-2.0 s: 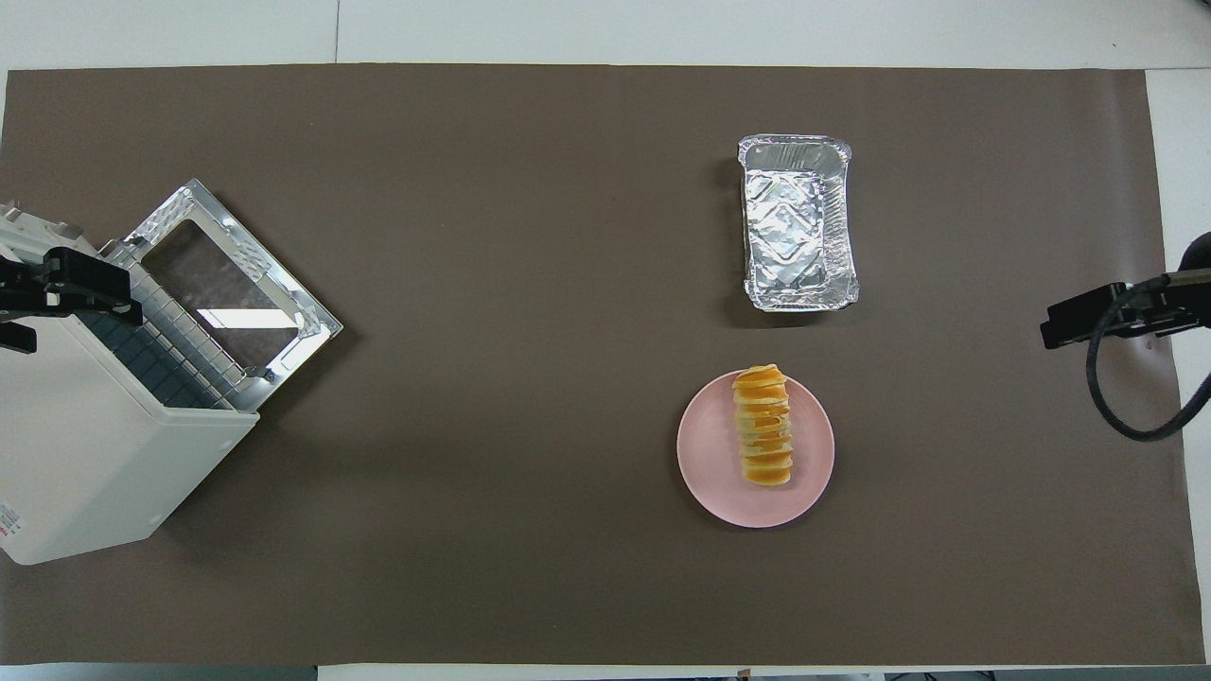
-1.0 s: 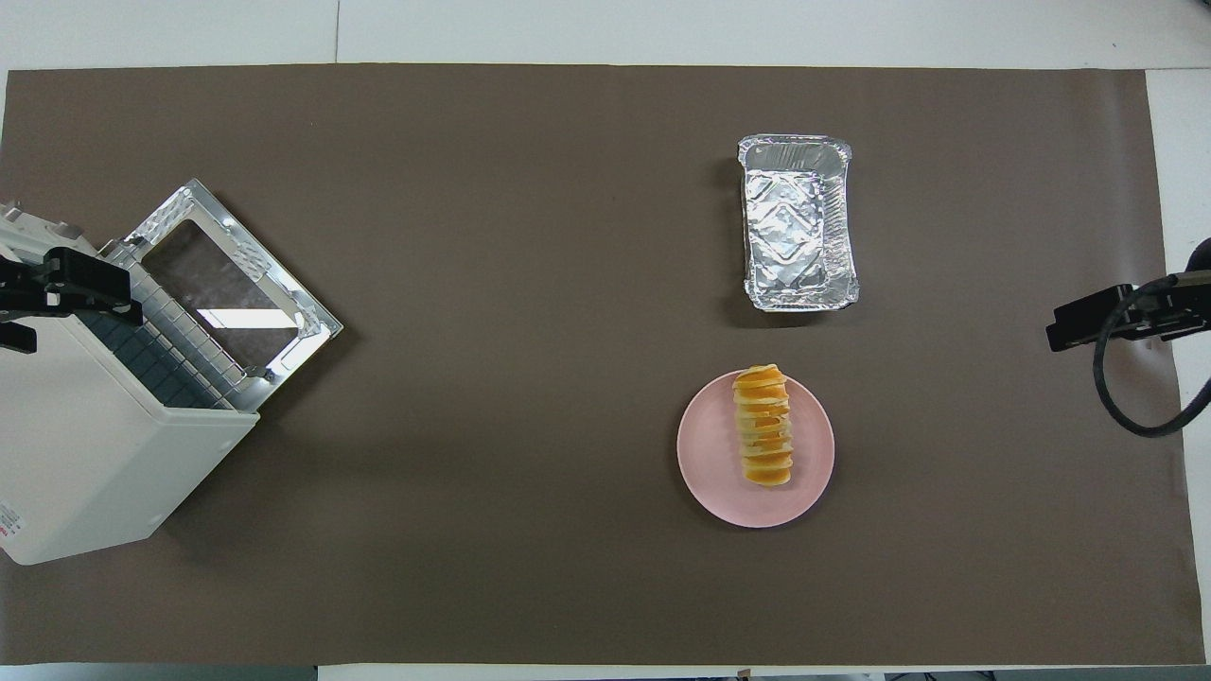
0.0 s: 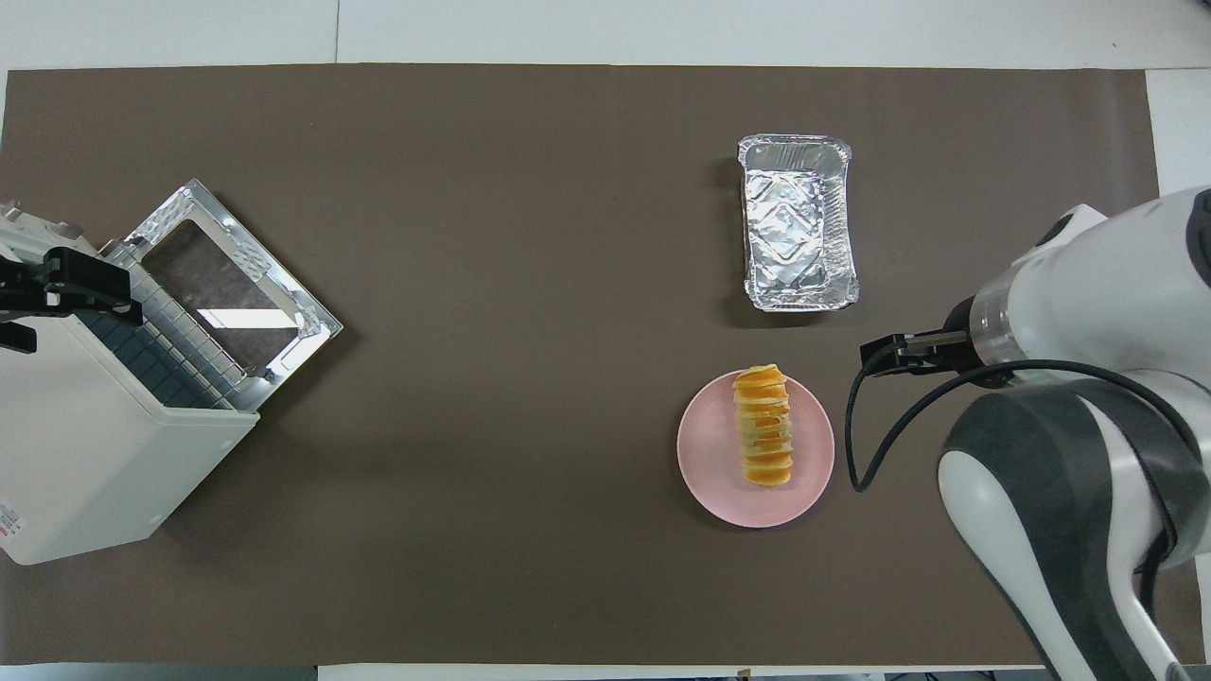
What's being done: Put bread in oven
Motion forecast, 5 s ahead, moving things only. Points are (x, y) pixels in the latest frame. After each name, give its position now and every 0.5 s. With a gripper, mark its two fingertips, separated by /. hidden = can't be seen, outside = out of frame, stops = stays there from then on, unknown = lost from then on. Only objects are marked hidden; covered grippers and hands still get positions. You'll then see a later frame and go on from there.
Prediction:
ridged yellow bread: (763, 424) (763, 424) (763, 424) (763, 424) (759, 424) (751, 418) (772, 350) (793, 279) (801, 227) (793, 217) (788, 210)
robot's right gripper: (966, 357)/(877, 363) (825, 361)/(749, 365) (803, 384)/(733, 388) (796, 400)/(729, 405) (768, 405)/(735, 408) (752, 399)/(744, 400) (779, 327)/(770, 327) (800, 244)/(790, 244) (806, 201)/(797, 201) (795, 196)/(787, 196) (798, 193)/(781, 193)

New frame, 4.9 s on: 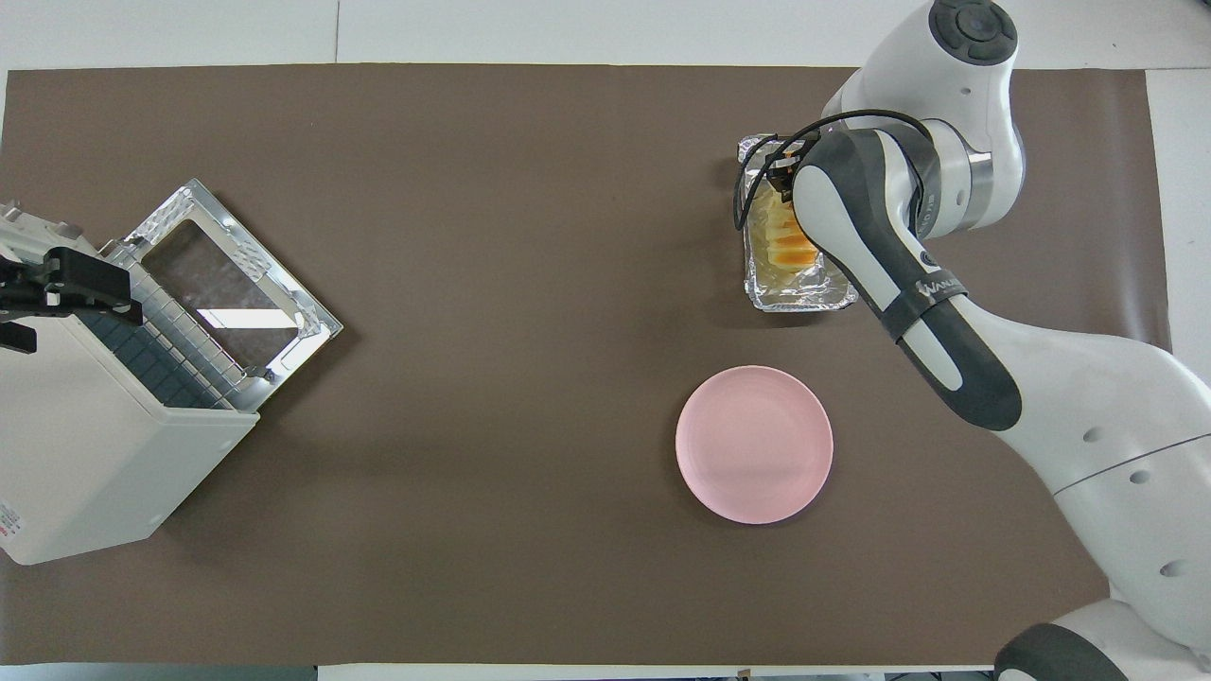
ridged yellow bread: (789, 210) (786, 210) (785, 210) (785, 210) (791, 213) (796, 216) (725, 213) (564, 250) (502, 293) stops
aluminium foil tray: (797, 223) (797, 223) (797, 223) (797, 223) (801, 224) (806, 225) (727, 225) (559, 264) (494, 308) (495, 318) (500, 318)
robot's left gripper: (129, 313)/(28, 339) (129, 313)/(28, 339) (129, 313)/(28, 339) (129, 313)/(28, 339) (129, 313)/(28, 339) (129, 313)/(28, 339) (129, 313)/(28, 339) (129, 313)/(28, 339) (129, 313)/(28, 339) (129, 314)/(29, 339) (214, 269)/(116, 287)
robot's right gripper: (794, 193)/(786, 192) (822, 193)/(768, 193) (882, 185)/(814, 191) (886, 206)/(824, 215) (858, 216)/(840, 218) (846, 217)/(845, 217) (809, 208)/(809, 208) (596, 262)/(595, 262) (537, 314)/(536, 314) (549, 316)/(540, 314) (612, 286)/(545, 267)

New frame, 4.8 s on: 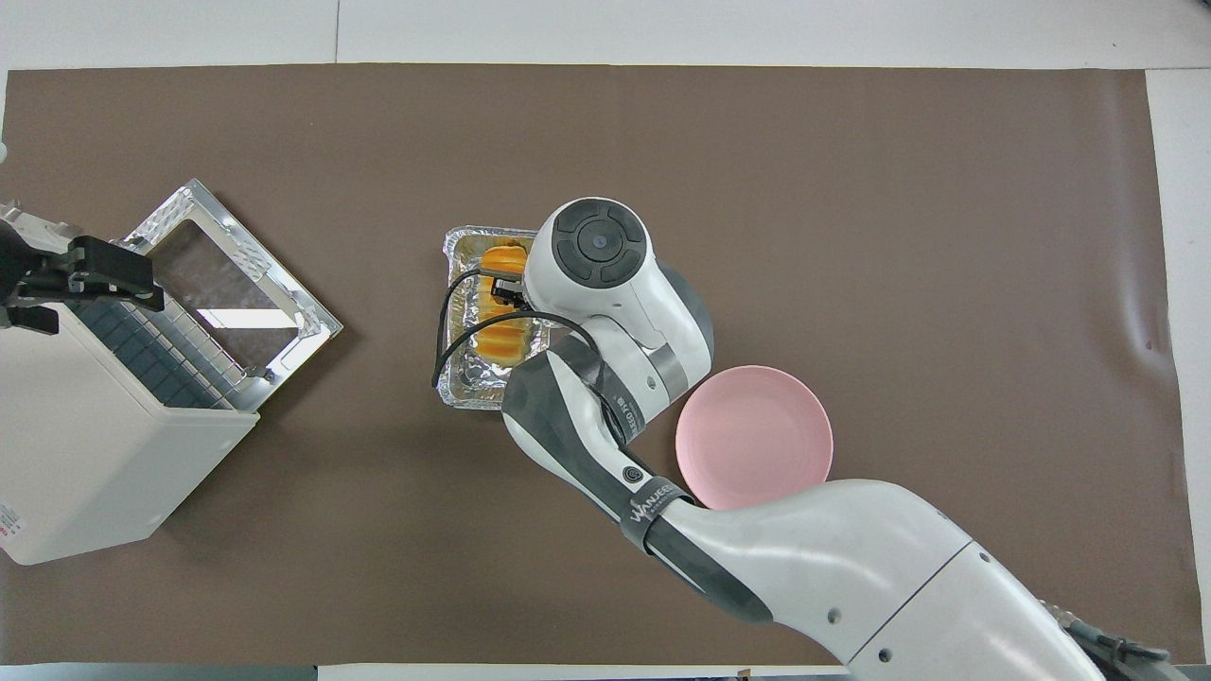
ridged yellow bread: (503, 303) (503, 303) hidden hidden (502, 303) hidden hidden (192, 271) (150, 308) (128, 331) (127, 331)
aluminium foil tray: (500, 318) (500, 318) (500, 318) (500, 318) (501, 316) (468, 297) (337, 271) (189, 281) (150, 312) (133, 325) (136, 325)
robot's left gripper: (154, 296)/(54, 319) (326, 247)/(234, 265) (514, 261)/(439, 274) (595, 319)/(527, 328) (572, 344)/(539, 350) (528, 313)/(527, 314) (372, 226)/(371, 226) (231, 249)/(229, 250) (191, 309)/(190, 310) (184, 315)/(175, 323) (203, 266)/(143, 319)
robot's right gripper: (571, 312)/(526, 302) (708, 243)/(634, 215) (874, 235)/(789, 230) (1041, 254)/(952, 269) (1111, 331)/(1008, 344) (1145, 320)/(1042, 326) stops

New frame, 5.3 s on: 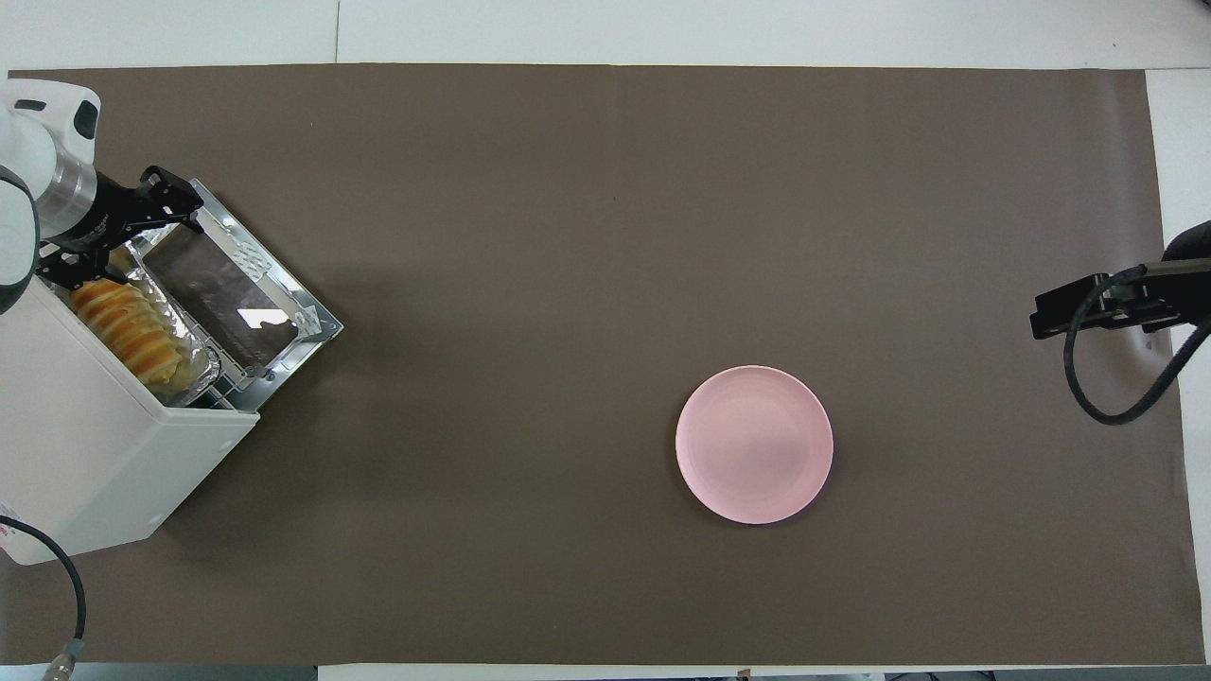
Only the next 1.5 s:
robot's left gripper: (190, 226)/(120, 274) (146, 263)/(49, 281) (167, 311)/(68, 317) (125, 305)/(26, 318)

